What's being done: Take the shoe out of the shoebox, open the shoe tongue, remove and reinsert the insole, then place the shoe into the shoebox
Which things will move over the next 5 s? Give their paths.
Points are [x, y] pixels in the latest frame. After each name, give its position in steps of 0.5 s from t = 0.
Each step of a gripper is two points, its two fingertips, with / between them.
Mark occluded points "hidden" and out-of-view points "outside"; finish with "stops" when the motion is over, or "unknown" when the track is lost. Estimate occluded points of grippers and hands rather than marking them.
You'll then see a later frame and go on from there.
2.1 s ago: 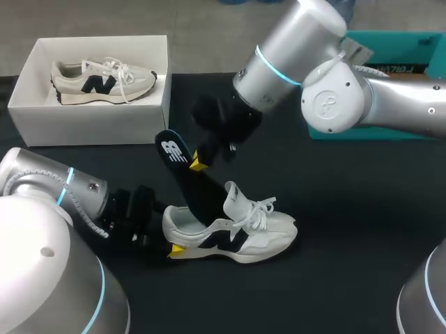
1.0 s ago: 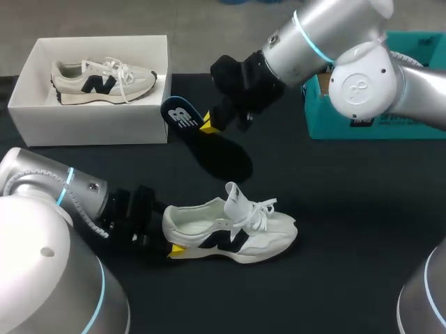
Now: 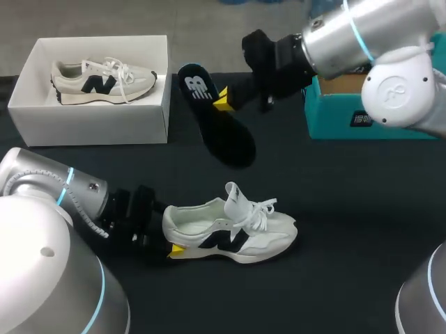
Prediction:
black and blue insole: [217, 118] [243, 109] [252, 104] [256, 107] [275, 107] [286, 108] stops
robot's left gripper: [186, 223]/[184, 251] [186, 223]/[184, 251] [186, 223]/[184, 251] [186, 223]/[184, 251] [186, 223]/[184, 251] [186, 223]/[184, 251] [186, 223]/[184, 251] [186, 223]/[184, 251] [186, 223]/[184, 251] [180, 219]/[176, 248] [179, 219]/[176, 247]
robot's right gripper: [216, 106]/[216, 105] [245, 96]/[245, 96] [258, 90]/[258, 90] [262, 92]/[262, 91] [281, 88]/[281, 88] [293, 86]/[293, 85] stops

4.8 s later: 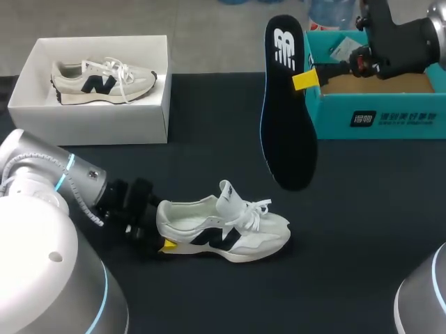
robot's left gripper: [179, 219]/[175, 247] [180, 218]/[176, 247] [179, 215]/[177, 246] [183, 210]/[180, 243] [184, 209]/[181, 241] [180, 204]/[178, 237] [173, 199]/[169, 231] [165, 199]/[161, 232] [162, 199]/[158, 233] [176, 192]/[171, 227] [198, 184]/[195, 217]

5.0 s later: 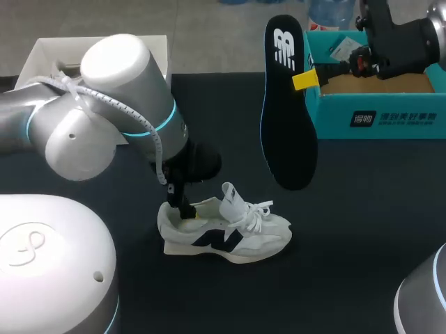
white sneaker: [224, 230] [224, 230] [224, 229] [223, 225] [220, 219] [217, 214] [214, 205] [224, 199] [224, 205] [223, 210] [223, 213]
robot's left gripper: [196, 184]/[193, 217] [215, 183]/[213, 213] [220, 197]/[219, 214] [219, 206]/[219, 207] [221, 197]/[220, 198] [219, 193]/[217, 194] [217, 186]/[215, 186] [229, 180]/[227, 180] [229, 188]/[227, 187] [233, 194]/[231, 194] [243, 196]/[233, 194]

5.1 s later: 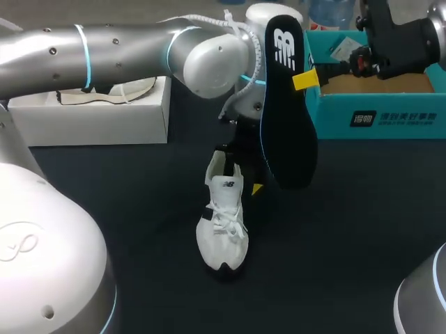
black and blue insole: [288, 106] [288, 106] [288, 106] [290, 99] [308, 93] [315, 96] [313, 100] [304, 102] [292, 100] [290, 103] [285, 103]
robot's left gripper: [250, 192]/[232, 189] [261, 161]/[224, 163] [252, 149]/[216, 156] [266, 133]/[231, 146] [265, 116]/[237, 139] [258, 101]/[239, 129] [254, 91]/[244, 119] [262, 84]/[257, 114] [280, 89]/[274, 117] [282, 101]/[280, 112] [282, 109]/[282, 111]
robot's right gripper: [294, 84]/[294, 84] [294, 84]/[294, 84] [294, 84]/[294, 84] [295, 82]/[295, 82] [324, 67]/[324, 67] [328, 74]/[328, 74] [329, 75]/[329, 76] [319, 81]/[319, 81] [298, 73]/[298, 73] [295, 78]/[295, 78] [295, 77]/[295, 80]

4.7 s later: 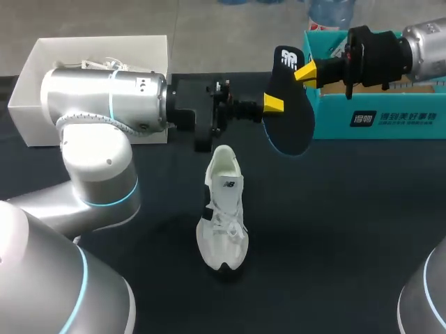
black and blue insole: [289, 104] [282, 103] [275, 103] [266, 103] [256, 103] [256, 102] [259, 97] [259, 92] [260, 88] [257, 90] [255, 96]
robot's left gripper: [283, 107]/[282, 110] [280, 107]/[279, 109] [272, 107]/[272, 110] [255, 103]/[255, 106] [250, 104]/[250, 106] [249, 106]/[249, 108] [253, 92]/[253, 95] [252, 86]/[252, 90] [255, 81]/[255, 83] [251, 74]/[251, 75] [250, 77]/[250, 77]
robot's right gripper: [295, 78]/[295, 79] [295, 75]/[295, 89] [316, 83]/[314, 114] [331, 90]/[327, 121] [336, 96]/[332, 127] [340, 92]/[336, 124] stops

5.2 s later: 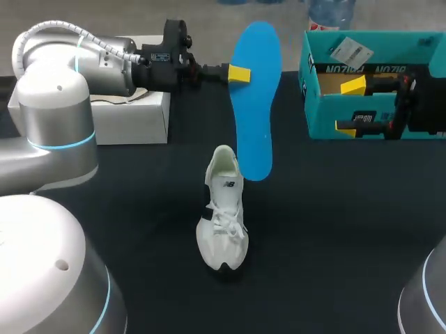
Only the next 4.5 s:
black and blue insole: [255, 98] [257, 111] [259, 112] [261, 114] [263, 117] [262, 118] [259, 115] [257, 115] [254, 113] [253, 113]
robot's left gripper: [249, 77]/[249, 76] [252, 91]/[252, 89] [254, 90]/[254, 88] [255, 91]/[255, 89] [256, 95]/[256, 93] [257, 96]/[257, 94] [253, 93]/[254, 91] [252, 94]/[252, 91] [248, 92]/[249, 89] [248, 92]/[248, 89]
robot's right gripper: [340, 93]/[336, 124] [340, 93]/[336, 124] [318, 75]/[329, 107] [297, 64]/[320, 97] [288, 59]/[317, 91] [265, 60]/[303, 83] [249, 61]/[294, 76] [238, 66]/[287, 77] [232, 73]/[283, 75] [229, 74]/[279, 76]

